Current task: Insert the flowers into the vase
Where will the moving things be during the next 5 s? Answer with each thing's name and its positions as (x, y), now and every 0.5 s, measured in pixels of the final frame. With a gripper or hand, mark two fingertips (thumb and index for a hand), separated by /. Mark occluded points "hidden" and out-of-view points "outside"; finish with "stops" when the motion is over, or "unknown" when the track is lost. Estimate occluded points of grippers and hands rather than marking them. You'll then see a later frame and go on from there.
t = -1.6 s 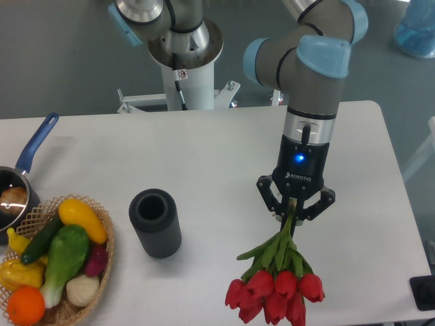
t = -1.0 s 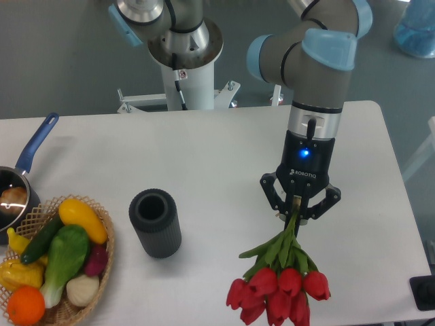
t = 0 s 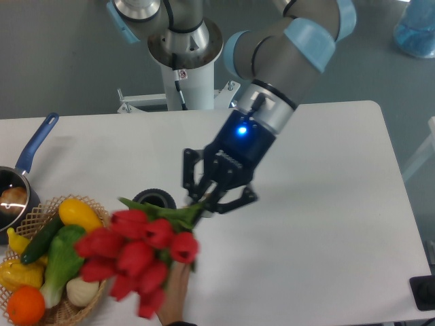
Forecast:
red tulip bouquet: (143, 249) (127, 201) (110, 152) (123, 123) (116, 122) (106, 134) (106, 142) (107, 144) (110, 149) (118, 152) (128, 155)
gripper: (189, 226)/(181, 220) (130, 208)/(125, 201) (134, 176)/(130, 169) (145, 163)/(141, 157) (130, 165)/(127, 160) (118, 174)/(116, 170) (122, 185)/(119, 180) (120, 183)/(117, 178) (122, 185)/(118, 180) (126, 194)/(123, 189) (132, 194)/(128, 188)

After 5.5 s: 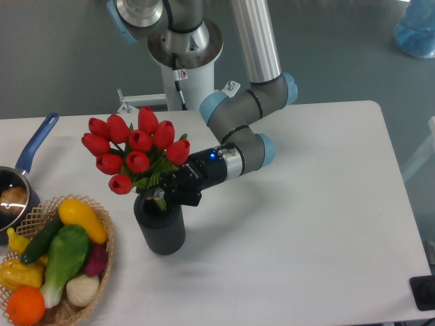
red tulip bouquet: (137, 157) (141, 159) (141, 163) (141, 168) (142, 171) (155, 169) (174, 166) (179, 168) (181, 164) (180, 162) (178, 161)
gripper: (145, 195)/(140, 188) (147, 195)/(142, 188) (145, 197)/(140, 190) (146, 201)/(141, 194) (149, 205)/(143, 197) (150, 206)/(142, 196) (151, 206)/(142, 194) (152, 207)/(143, 196) (155, 202)/(146, 191) stops

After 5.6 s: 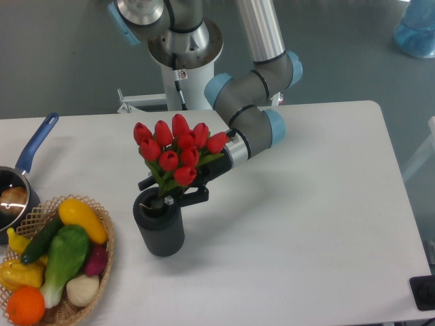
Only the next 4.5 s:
red tulip bouquet: (177, 160) (162, 171) (156, 177) (153, 182) (152, 186) (152, 189) (151, 188) stops
human hand: outside outside outside outside outside outside outside outside (157, 308)/(171, 289) (145, 275)/(189, 248)
gripper: (153, 204)/(141, 187) (156, 206)/(140, 186) (158, 208)/(141, 184) (160, 209)/(141, 183) (164, 210)/(143, 181) (180, 209)/(154, 179) (241, 204)/(207, 176) (272, 197)/(235, 174) (359, 153)/(313, 146) (363, 94)/(322, 86)

